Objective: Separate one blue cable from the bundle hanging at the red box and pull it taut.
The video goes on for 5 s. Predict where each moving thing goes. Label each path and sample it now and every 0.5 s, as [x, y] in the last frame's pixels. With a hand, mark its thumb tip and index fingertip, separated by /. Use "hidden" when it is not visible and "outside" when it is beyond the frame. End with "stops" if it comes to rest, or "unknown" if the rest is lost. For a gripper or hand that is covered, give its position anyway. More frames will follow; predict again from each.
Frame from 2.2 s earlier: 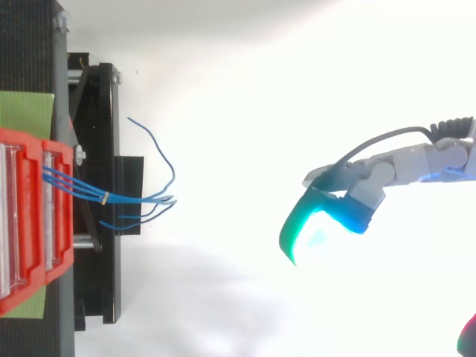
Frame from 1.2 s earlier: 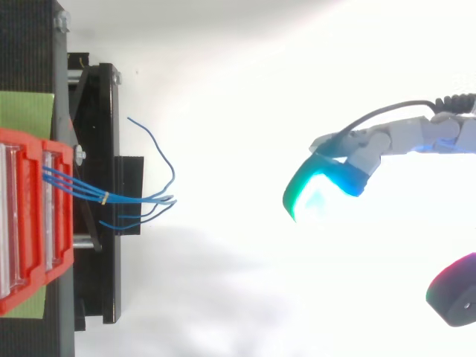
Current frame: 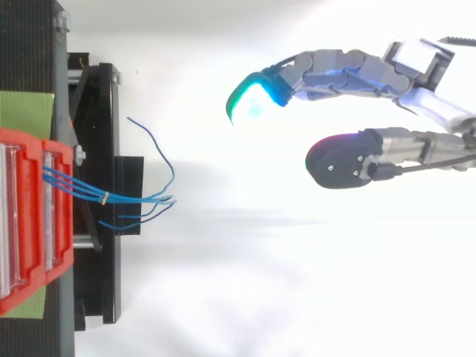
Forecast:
blue cable with yellow tag: [125, 190] [125, 190] [125, 190] [125, 190] [125, 190] [125, 190] [126, 191] [131, 197] [138, 203] [150, 210] [152, 214]
bundle of blue cables: [114, 200] [114, 200] [114, 200] [114, 200] [114, 200] [114, 200] [114, 202] [118, 208] [122, 213] [129, 221] [131, 225]
robot hand: [305, 155]/[237, 126] [271, 154]/[208, 120] [231, 156]/[174, 120] [194, 169]/[144, 139] [181, 187]/[131, 158] [169, 239]/[123, 190] [156, 248]/[116, 208] [152, 249]/[123, 222] [150, 246]/[133, 235] [150, 244]/[145, 248] [151, 251]/[147, 252]

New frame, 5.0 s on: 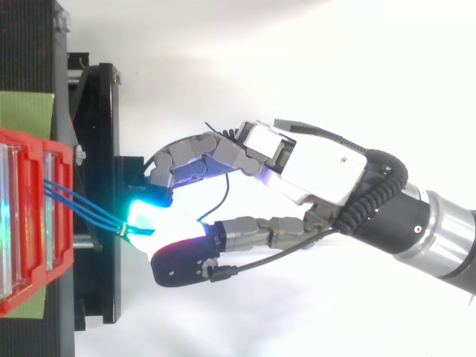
blue cable with yellow tag: [152, 214] [152, 214] [149, 211] [145, 213] [144, 213] [147, 215] [150, 215] [154, 213] [160, 214] [166, 216] [172, 215]
bundle of blue cables: [131, 225] [133, 225] [132, 225] [128, 226] [126, 228] [129, 227] [131, 225] [132, 225] [137, 226] [143, 229] [146, 229]
robot hand: [151, 251]/[147, 252] [150, 258]/[150, 250] [159, 278]/[151, 250] [160, 282]/[147, 251] [152, 257]/[145, 252] [154, 262]/[148, 253] [160, 268]/[152, 252] [166, 256]/[155, 249] [170, 240]/[162, 249] [184, 260]/[171, 249] [190, 255]/[180, 245]

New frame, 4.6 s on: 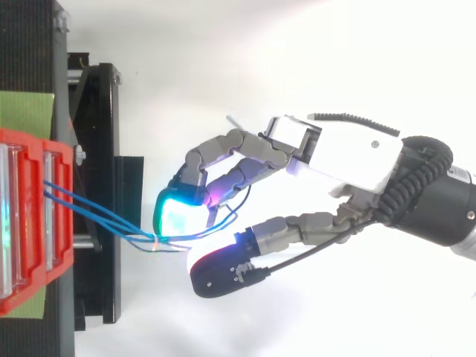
blue cable with yellow tag: [167, 216] [173, 214] [176, 213] [178, 213] [177, 212] [176, 211] [179, 209] [181, 207] stops
bundle of blue cables: [144, 230] [147, 229] [145, 231] [144, 232] [144, 231] [142, 231] [139, 231] [136, 231] [127, 222] stops
robot hand: [187, 264]/[173, 248] [191, 252]/[181, 244] [187, 255]/[176, 244] [184, 259]/[173, 243] [190, 264]/[179, 241] [193, 261]/[183, 238] [192, 246]/[185, 236] [190, 232]/[187, 234] [188, 226]/[190, 234] [189, 225]/[192, 234] [202, 225]/[203, 238]

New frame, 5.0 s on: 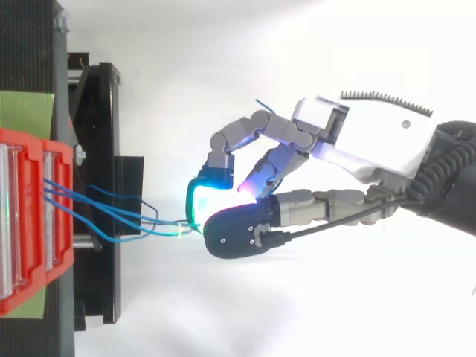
blue cable with yellow tag: [183, 207] [183, 209] [184, 212] [189, 213] [185, 214] [184, 214] [184, 215] [187, 214] [192, 215] stops
robot hand: [202, 225]/[203, 238] [200, 233]/[200, 240] [199, 240]/[197, 242] [198, 245]/[199, 246] [200, 246]/[198, 247] [201, 253]/[198, 246] [201, 253]/[198, 247] [199, 245]/[199, 247] [197, 246]/[200, 249] [196, 250]/[201, 252] [196, 250]/[201, 252]

